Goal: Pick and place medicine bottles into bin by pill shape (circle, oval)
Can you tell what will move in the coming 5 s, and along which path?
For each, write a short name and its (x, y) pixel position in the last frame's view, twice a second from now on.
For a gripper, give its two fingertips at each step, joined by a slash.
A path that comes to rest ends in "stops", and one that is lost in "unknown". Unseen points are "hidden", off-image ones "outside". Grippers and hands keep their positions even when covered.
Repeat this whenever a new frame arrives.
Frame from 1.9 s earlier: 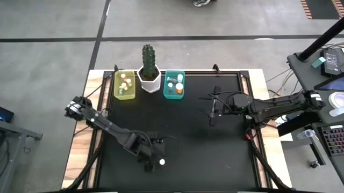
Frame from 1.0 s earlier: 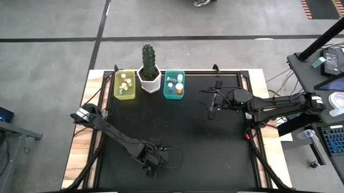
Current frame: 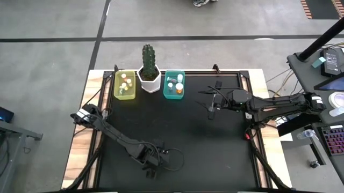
orange pill bottle with white cap: hidden hidden (140, 104) hidden hidden (128, 79) (129, 81) (130, 85) (130, 88) (129, 90) (129, 92)
left gripper: (160, 164)/(162, 159) (151, 135)/(152, 130) (141, 107)/(143, 101) (134, 93)/(135, 88) (126, 80)/(128, 75) (128, 81)/(129, 77) (130, 85)/(132, 81) (131, 88)/(133, 84) (131, 90)/(133, 85) (131, 92)/(133, 86) (131, 94)/(133, 87)

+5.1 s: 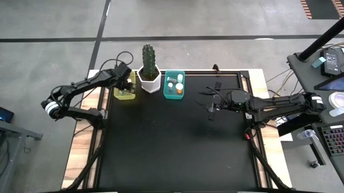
left gripper: (131, 95)/(133, 87) (133, 97)/(136, 86) (147, 122)/(148, 113) (146, 143)/(149, 135) (141, 135)/(142, 127) (132, 124)/(131, 116) (127, 118)/(126, 110) (129, 119)/(128, 111) (131, 120)/(130, 113) (133, 121)/(132, 115) (135, 122)/(135, 118)
right gripper: (195, 102)/(197, 93) (195, 102)/(197, 93) (196, 104)/(198, 95) (197, 108)/(199, 99) (201, 109)/(203, 102) (207, 106)/(208, 98) (211, 104)/(212, 97) (214, 104)/(215, 98) (217, 104)/(218, 100) stops

